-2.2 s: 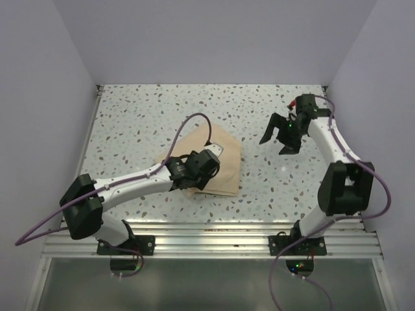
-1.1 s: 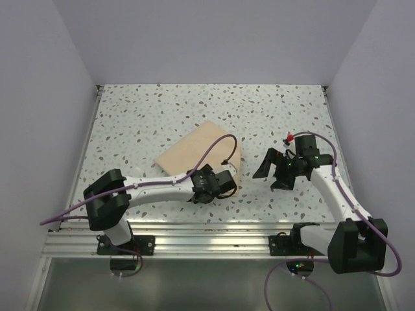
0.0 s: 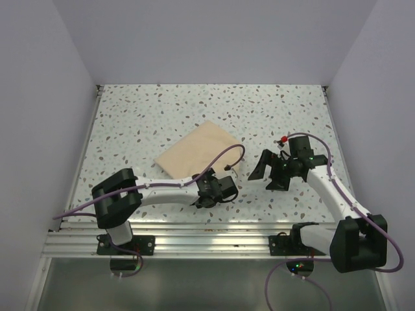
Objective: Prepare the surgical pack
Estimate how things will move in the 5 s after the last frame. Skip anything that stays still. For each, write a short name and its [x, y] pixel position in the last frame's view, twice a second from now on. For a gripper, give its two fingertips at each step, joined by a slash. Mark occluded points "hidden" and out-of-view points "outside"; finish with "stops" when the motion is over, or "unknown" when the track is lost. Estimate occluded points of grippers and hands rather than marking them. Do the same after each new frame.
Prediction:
beige folded cloth: [204, 159] [203, 157] [203, 153] [203, 150] [203, 149] stops
robot's left gripper: [193, 179]/[198, 185] [194, 178]/[195, 180] [196, 173]/[197, 174] [197, 170]/[198, 171] [198, 170]/[199, 171] [200, 168]/[201, 169] [202, 165]/[202, 166] [203, 165]/[204, 166] [202, 164]/[203, 165] [206, 166]/[207, 166] [206, 166]/[207, 167]
robot's right gripper: [249, 178]/[265, 187] [240, 178]/[256, 187] [233, 167]/[248, 178] [222, 162]/[225, 165] [222, 149]/[225, 151] [222, 159]/[222, 159] [218, 163]/[218, 163] [211, 158]/[211, 158] [204, 156]/[204, 156] [233, 145]/[233, 145] [232, 153]/[232, 153]

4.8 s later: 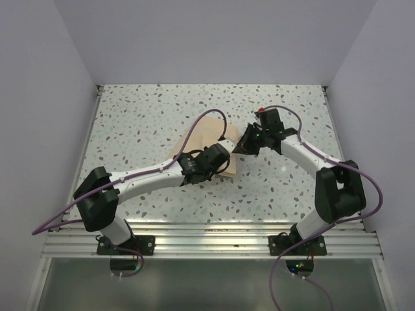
beige folded cloth: [206, 147] [205, 148] [205, 148] [205, 148] [205, 151] [205, 152] [205, 152] [205, 152] [204, 153] [204, 155] [205, 156]
robot's left gripper: [206, 166]/[207, 167] [207, 166]/[208, 167] [208, 163]/[208, 164] [208, 163]/[209, 164] [208, 168]/[209, 169] [209, 169]/[210, 170] [210, 170]/[211, 171] [210, 170]/[211, 171] [210, 171]/[211, 171] [209, 171]/[210, 172] [206, 173]/[216, 181]
robot's right gripper: [233, 151]/[233, 151] [225, 157]/[225, 157] [206, 156]/[206, 156] [202, 154]/[202, 154] [221, 146]/[222, 147] [225, 147]/[225, 147] [218, 150]/[218, 150] [224, 157]/[224, 157] [205, 170]/[205, 170] [212, 164]/[212, 164] [237, 151]/[237, 151]

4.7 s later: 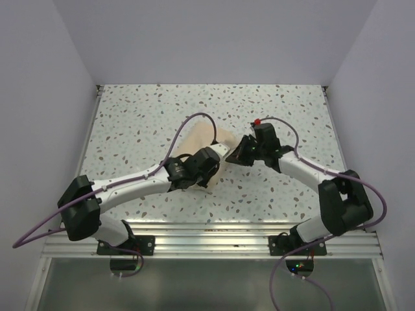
robot's left gripper: [206, 174]/[208, 176] [205, 170]/[212, 176] [210, 163]/[213, 164] [212, 163]/[217, 165] [214, 157]/[224, 161] [211, 172]/[221, 179] [205, 176]/[214, 182] [209, 182]/[209, 182] [207, 181]/[214, 186] [215, 161]/[215, 161] [217, 183]/[217, 183]
robot's right gripper: [227, 160]/[227, 160] [234, 146]/[234, 146] [216, 135]/[216, 135] [227, 156]/[227, 156] [226, 144]/[234, 149] [226, 140]/[235, 147] [226, 145]/[230, 148] [231, 144]/[232, 145] [233, 145]/[236, 148] [230, 139]/[230, 139] [230, 150]/[230, 150]

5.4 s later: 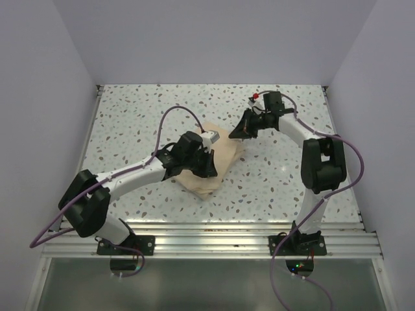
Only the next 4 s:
beige folded cloth: [208, 159] [208, 159] [200, 149] [197, 145] stops
robot's left gripper: [217, 174]/[217, 174] [218, 181]/[218, 181] [203, 178]/[203, 178] [189, 172]/[189, 172] [191, 155]/[192, 155] [184, 145]/[186, 145] [164, 149]/[177, 146] [162, 170]/[174, 165] [160, 178]/[172, 172]
robot's right gripper: [229, 137]/[229, 137] [233, 153]/[233, 153] [236, 154]/[236, 154] [232, 140]/[232, 140] [226, 148]/[226, 148] [230, 154]/[231, 155] [233, 166]/[249, 172] [239, 183]/[255, 190] [238, 189]/[251, 197]

